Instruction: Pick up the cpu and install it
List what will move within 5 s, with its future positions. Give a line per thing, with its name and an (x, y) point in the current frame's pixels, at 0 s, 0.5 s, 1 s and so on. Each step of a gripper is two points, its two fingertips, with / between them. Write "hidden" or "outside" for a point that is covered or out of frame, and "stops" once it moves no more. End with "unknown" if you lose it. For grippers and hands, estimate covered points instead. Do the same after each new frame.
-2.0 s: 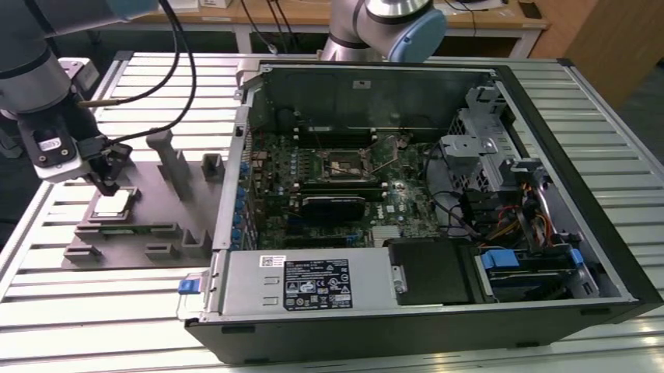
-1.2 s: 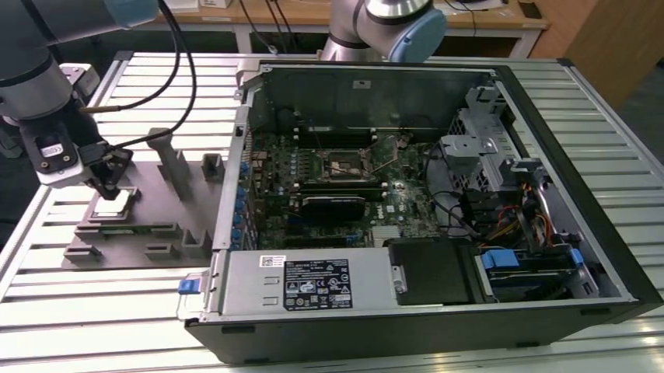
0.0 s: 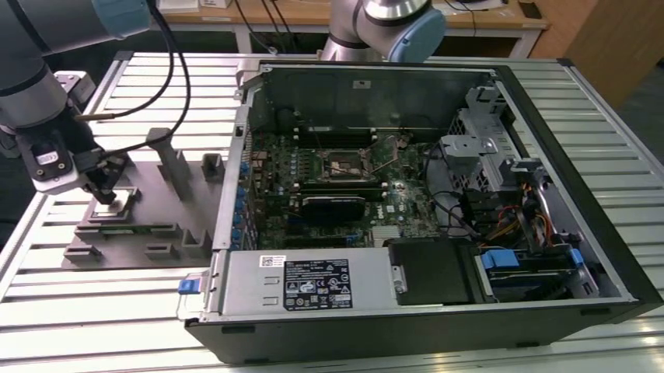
gripper: (111, 199)/(110, 199) (111, 200)/(110, 200) (111, 200)/(110, 200) (117, 200)/(104, 200) (124, 199)/(96, 199) (127, 199)/(92, 198) (128, 199)/(93, 199) stops

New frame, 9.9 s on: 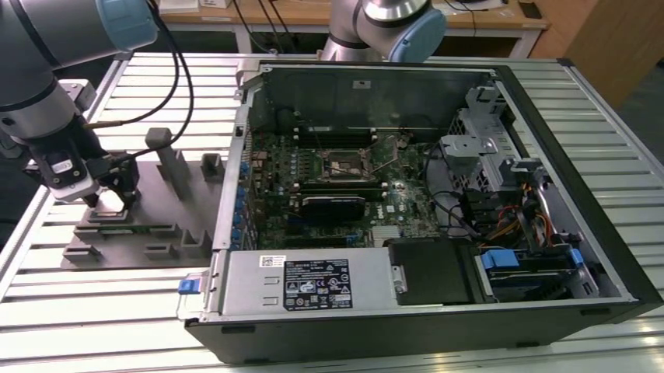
silver CPU chip: (112, 202) (112, 202) (111, 202) (109, 199) (106, 195) (103, 191) (100, 186) (96, 182) (93, 178) (90, 174) (86, 170)
gripper: (131, 201)/(98, 202) (129, 202)/(101, 202) (129, 201)/(101, 202) (125, 197)/(97, 198) (123, 194)/(94, 194) (121, 191)/(92, 191) (119, 187)/(89, 188) (116, 183)/(85, 184) (114, 180)/(83, 180) (111, 176)/(80, 177) (108, 172)/(77, 173)

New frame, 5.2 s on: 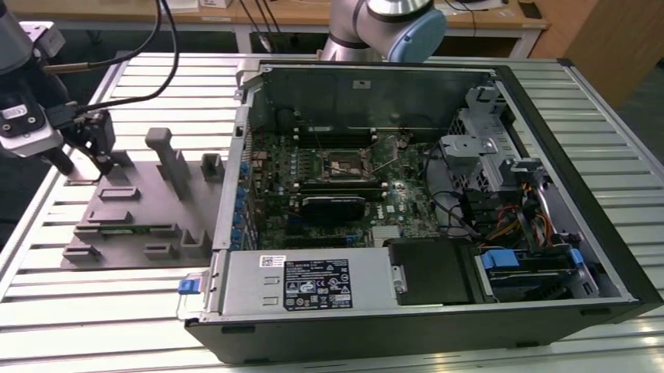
silver CPU chip: (85, 169) (82, 165) (79, 161) (76, 157) (72, 153) (69, 149) (65, 146) (60, 140) (56, 134) (51, 129) (48, 124)
gripper: (107, 170)/(75, 171) (105, 166)/(72, 167) (102, 162)/(69, 163) (100, 159)/(67, 160) (98, 155)/(64, 156) (95, 151)/(61, 152) (91, 146)/(57, 146) (87, 140)/(52, 141) (83, 134)/(48, 135) (80, 128)/(43, 129) (76, 122)/(39, 123)

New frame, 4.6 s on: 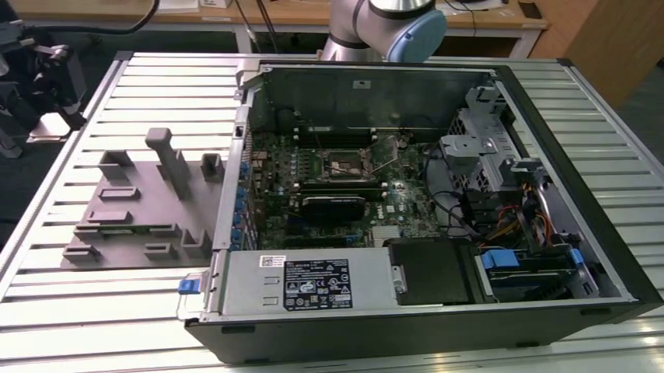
silver CPU chip: (50, 127) (47, 123) (46, 120) (47, 120) (50, 120) (53, 120) (56, 120) (59, 119) (64, 119) (68, 119) (75, 118)
gripper: (79, 127)/(42, 128) (75, 120)/(38, 122) (74, 119)/(37, 120) (76, 119)/(39, 120) (78, 119)/(41, 120) (81, 119)/(44, 119) (84, 118)/(47, 119) (87, 118)/(50, 119) (91, 118)/(53, 119) (95, 118)/(58, 119) (101, 118)/(64, 119)

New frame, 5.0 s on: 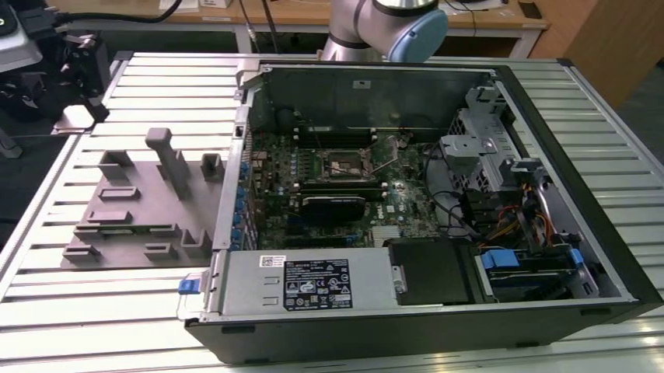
silver CPU chip: (75, 118) (81, 118) (88, 118) (95, 117) (104, 117) (113, 117) (120, 116) (126, 116) (134, 115) (140, 115) (146, 115)
gripper: (101, 118)/(64, 119) (107, 118)/(70, 119) (114, 118)/(77, 119) (121, 118)/(84, 119) (128, 118)/(92, 118) (137, 117)/(100, 118) (144, 117)/(107, 118) (150, 117)/(114, 118) (156, 117)/(120, 117) (162, 117)/(126, 117) (168, 116)/(131, 117)

